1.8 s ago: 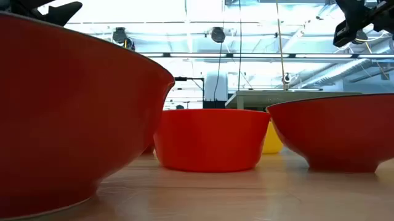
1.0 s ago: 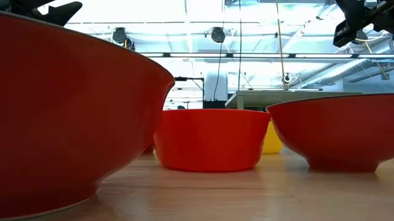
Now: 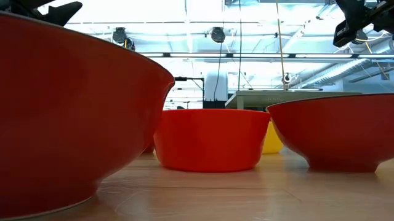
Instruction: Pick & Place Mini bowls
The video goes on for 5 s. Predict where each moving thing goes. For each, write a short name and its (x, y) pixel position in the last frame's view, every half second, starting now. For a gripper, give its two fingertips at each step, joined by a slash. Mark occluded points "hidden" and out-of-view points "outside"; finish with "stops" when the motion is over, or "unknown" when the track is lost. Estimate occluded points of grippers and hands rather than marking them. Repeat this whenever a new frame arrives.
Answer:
robot's left gripper: outside outside outside outside outside outside (84, 1)/outside outside outside outside outside
robot's right gripper: outside/(335, 2) outside/(335, 2) outside/(335, 2) outside/(335, 2) outside/(335, 2) outside/(335, 2) outside/(325, 10) outside/(313, 4) outside/(286, 5) (271, 38)/(271, 47) (303, 70)/(305, 83)

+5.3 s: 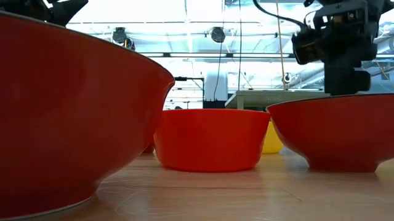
yellow mini bowl: hidden hidden hidden hidden (305, 91) (285, 72) (322, 80) (326, 87) (321, 87) (316, 88) (317, 88)
robot's left gripper: outside outside (89, 5)/outside (90, 10)/(88, 1) (90, 10)/(88, 1) (90, 10)/(88, 1) (90, 10)/(88, 1) (87, 6)/outside stops
robot's right gripper: (328, 91)/(334, 106) (351, 121)/(353, 128) (358, 137)/(356, 139) (356, 130)/(356, 130) (270, 49)/(270, 49) (278, 67)/(278, 67) (313, 76)/(313, 76) (319, 86)/(319, 86) (310, 82)/(310, 82) (304, 85)/(304, 85) (305, 89)/(308, 88)

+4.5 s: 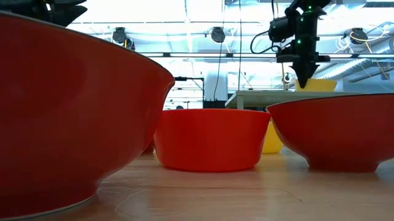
yellow mini bowl: (255, 137) (255, 137) (255, 137) (255, 137) (255, 137) (255, 137) (255, 137) (259, 137) (262, 126) (263, 87) (268, 30)
robot's right gripper: (304, 85)/(304, 85) (305, 89)/(308, 88) (287, 67)/(294, 67) (237, 4)/(236, 19) (261, 55)/(254, 64) (285, 85)/(271, 86) (292, 125)/(277, 120) (289, 133)/(278, 129) (281, 137)/(280, 137) (250, 49)/(250, 49) (262, 21)/(262, 21)

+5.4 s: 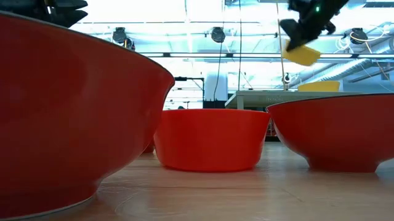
yellow mini bowl: (301, 53) (317, 66) (319, 77) (318, 81) (319, 83) (319, 86) stops
robot's left gripper: (87, 9)/(86, 1) (87, 10)/(86, 1) (87, 10)/(86, 1) (87, 10)/(86, 1) (87, 10)/(86, 1) (87, 10)/(86, 1) (87, 7)/outside (88, 7)/outside (109, 20)/(110, 16) (142, 48)/(144, 48) (152, 98)/(152, 99)
robot's right gripper: (289, 49)/(289, 49) (305, 64)/(305, 64) (304, 77)/(304, 77) (303, 79)/(304, 78) (303, 79)/(305, 78) (297, 73)/(305, 70) (254, 37)/(261, 41) (212, 31)/(217, 39) (216, 3)/(218, 14) outside/(229, 12) (239, 23)/(240, 31)

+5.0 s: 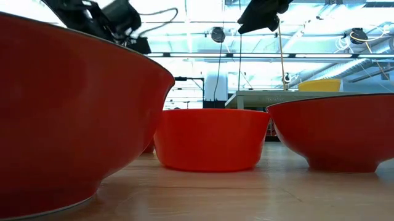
yellow mini bowl: hidden hidden hidden hidden hidden (162, 16) (159, 5) (160, 1) (165, 1) (179, 6) (205, 31)
robot's left gripper: (152, 100)/(152, 102) (158, 126)/(157, 128) (155, 140)/(154, 141) (169, 106)/(169, 106) (150, 36)/(150, 36) outside outside outside outside outside outside
robot's right gripper: (239, 23)/(240, 31) (240, 23)/(241, 31) (240, 24)/(241, 31) (245, 40)/(242, 43) (231, 23)/(223, 28) outside/(206, 2) outside outside outside outside (221, 4)/(221, 4)

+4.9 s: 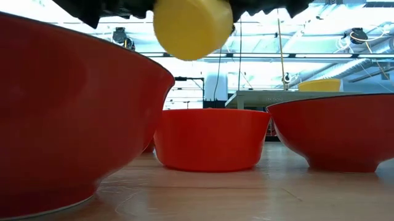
yellow mini bowl: (193, 25) (256, 59) (281, 53) (305, 66) (316, 72) (320, 79) (319, 83) stops
robot's left gripper: outside (201, 23)/(206, 15) (198, 39)/(204, 30) (197, 46)/(203, 36) (196, 48)/(202, 39) (196, 50)/(202, 42) (186, 56)/(192, 49) (121, 109)/(127, 108) (73, 120)/(79, 120) (59, 130)/(66, 133) (53, 136)/(55, 138)
robot's right gripper: outside (253, 44)/(253, 44) (271, 47)/(271, 47) (291, 62)/(291, 62) (304, 71)/(304, 71) (302, 71)/(305, 71) (288, 65)/(295, 64) (247, 6)/(247, 16) outside/(241, 10) outside/(239, 6) outside/(239, 0)

